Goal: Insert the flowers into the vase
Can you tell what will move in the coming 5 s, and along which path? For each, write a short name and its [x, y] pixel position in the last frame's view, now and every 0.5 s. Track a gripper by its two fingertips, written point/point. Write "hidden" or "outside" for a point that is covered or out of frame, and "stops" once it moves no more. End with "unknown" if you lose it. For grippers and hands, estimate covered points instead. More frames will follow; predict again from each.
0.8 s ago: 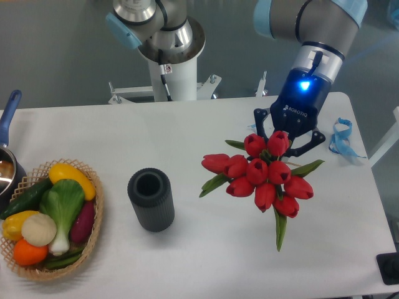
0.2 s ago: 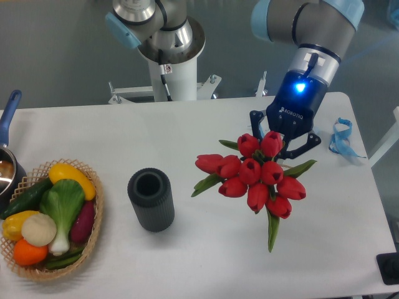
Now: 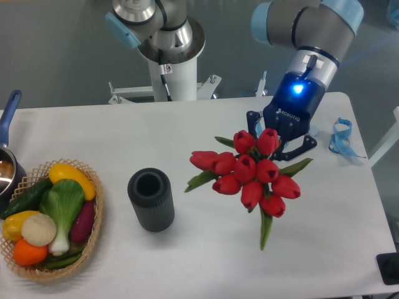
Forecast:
red tulip bouquet: [251, 176] [207, 162] [161, 128] [141, 128] [125, 133] [129, 148] [130, 163] [128, 170] [127, 177] [130, 181] [132, 183]
gripper: [262, 173]/[260, 172] [219, 176]/[217, 174] [165, 150]/[163, 148] [141, 141]/[140, 139] [134, 152]/[133, 151] [139, 164]/[138, 162] [141, 174]/[139, 172] [136, 181]/[135, 179] [142, 190]/[133, 178] [159, 195]/[136, 164] [195, 177]/[168, 153]

